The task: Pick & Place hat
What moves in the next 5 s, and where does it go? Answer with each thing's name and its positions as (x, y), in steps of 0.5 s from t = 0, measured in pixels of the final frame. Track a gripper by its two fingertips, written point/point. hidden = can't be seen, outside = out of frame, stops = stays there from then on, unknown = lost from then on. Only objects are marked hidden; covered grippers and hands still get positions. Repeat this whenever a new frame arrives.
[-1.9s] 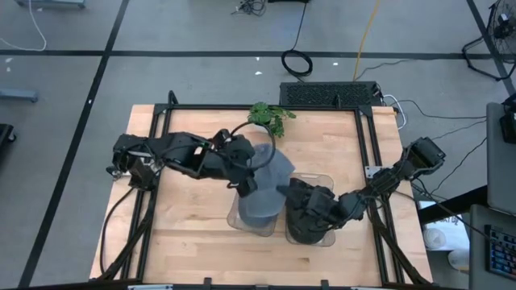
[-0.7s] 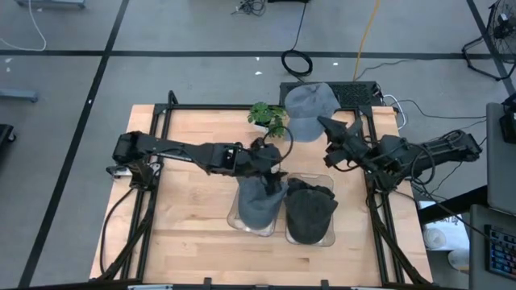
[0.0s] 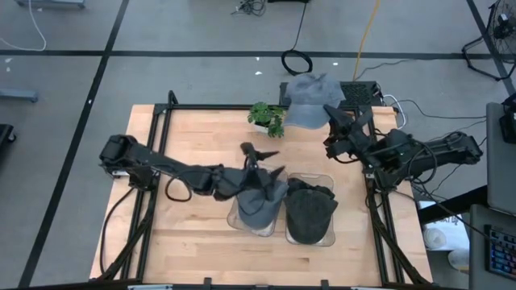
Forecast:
blue-gray baseball cap: (312, 100) (293, 126) (303, 172) (309, 222) (310, 236) (304, 229) (299, 225) (296, 222) (295, 221) (294, 224) (289, 213)
robot's left gripper: (280, 150)/(285, 165) (270, 139)/(279, 152) (258, 139)/(265, 153) (267, 168)/(263, 179) (281, 194)/(276, 202) (284, 205)/(275, 213) (277, 224)/(264, 233) (277, 204)/(267, 215) (283, 194)/(278, 204) (272, 214)/(267, 219) (269, 213)/(269, 213)
robot's right gripper: (325, 106)/(325, 106) (316, 130)/(316, 130) (329, 169)/(329, 169) (334, 213)/(334, 213) (328, 231)/(328, 231) (327, 225)/(327, 225) (318, 211)/(318, 211) (319, 215)/(319, 215) (319, 216)/(319, 216) (319, 216)/(319, 216) (316, 201)/(318, 195)

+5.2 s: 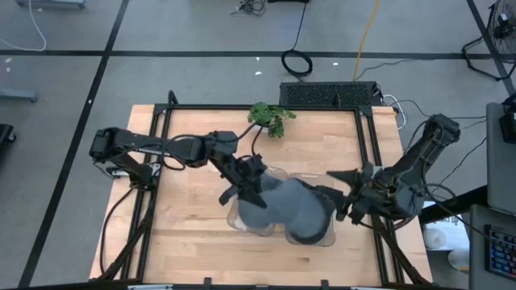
blue-gray baseball cap: (286, 205) (261, 177) (255, 189) (250, 197) (253, 199) (257, 202) (258, 203) stops
robot's left gripper: (266, 206)/(266, 207) (256, 178)/(256, 178) (247, 196)/(246, 197) (245, 205)/(245, 205) (255, 199)/(254, 200) (263, 209)/(262, 209) (267, 205)/(267, 205) (278, 189)/(275, 198) (246, 189)/(246, 201) (238, 202)/(238, 203) (258, 189)/(258, 189)
robot's right gripper: (320, 186)/(327, 174) (331, 171)/(343, 154) (344, 152)/(355, 136) (340, 158)/(351, 142) (340, 160)/(350, 143) (340, 160)/(350, 143) (339, 160)/(349, 144) stops

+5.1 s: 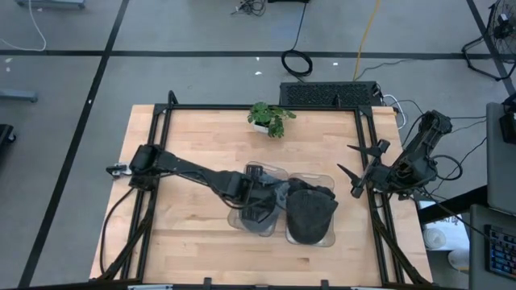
robot's left gripper: (261, 190)/(261, 190) (262, 187)/(262, 187) (246, 164)/(246, 168) (230, 167)/(230, 170) (217, 174)/(216, 176) (211, 173)/(210, 176) (204, 173)/(204, 174) (204, 174)/(204, 175) (205, 173)/(204, 177) (206, 174)/(205, 177) (205, 169)/(204, 173)
robot's right gripper: (338, 163)/(347, 147) (337, 164)/(347, 147) (343, 152)/(355, 137) (343, 162)/(352, 145) (332, 186)/(333, 171) (323, 171)/(324, 163) (333, 162)/(333, 162) (325, 166)/(325, 166) (322, 171)/(322, 171) (322, 175)/(322, 175) (322, 164)/(322, 164)

